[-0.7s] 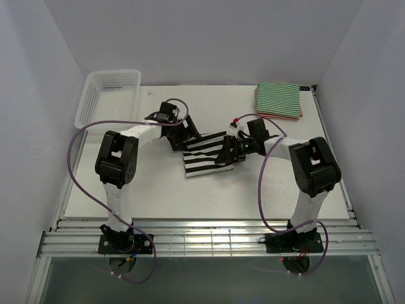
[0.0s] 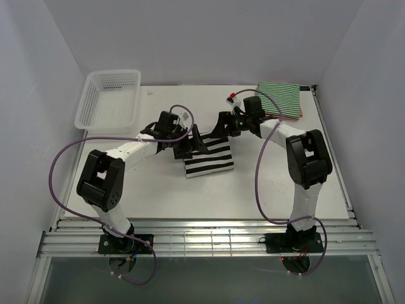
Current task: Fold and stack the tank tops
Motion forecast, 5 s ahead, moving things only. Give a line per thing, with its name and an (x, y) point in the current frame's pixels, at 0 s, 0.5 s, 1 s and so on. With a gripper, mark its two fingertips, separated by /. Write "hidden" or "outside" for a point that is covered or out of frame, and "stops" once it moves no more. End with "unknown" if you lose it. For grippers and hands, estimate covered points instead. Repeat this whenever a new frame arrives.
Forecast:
black and white striped tank top: (207, 155) (208, 153) (208, 153) (207, 152) (204, 150) (215, 137) (238, 109) (251, 94) (261, 91) (271, 92) (277, 95)
robot's left gripper: (192, 156)/(207, 150) (188, 167)/(203, 161) (176, 160)/(192, 154) (166, 175)/(183, 168) (166, 177)/(183, 170) (164, 169)/(181, 162) (160, 161)/(178, 153) (160, 162)/(177, 153) (163, 162)/(179, 153) (166, 164)/(181, 154) (167, 160)/(183, 151)
robot's right gripper: (210, 136)/(221, 135) (208, 127)/(219, 127) (223, 136)/(238, 134) (220, 155)/(237, 150) (216, 150)/(218, 149) (232, 136)/(233, 135) (257, 100)/(257, 99) (265, 86)/(266, 86) (277, 82)/(278, 82) (287, 90)/(288, 90) (286, 96)/(299, 96)

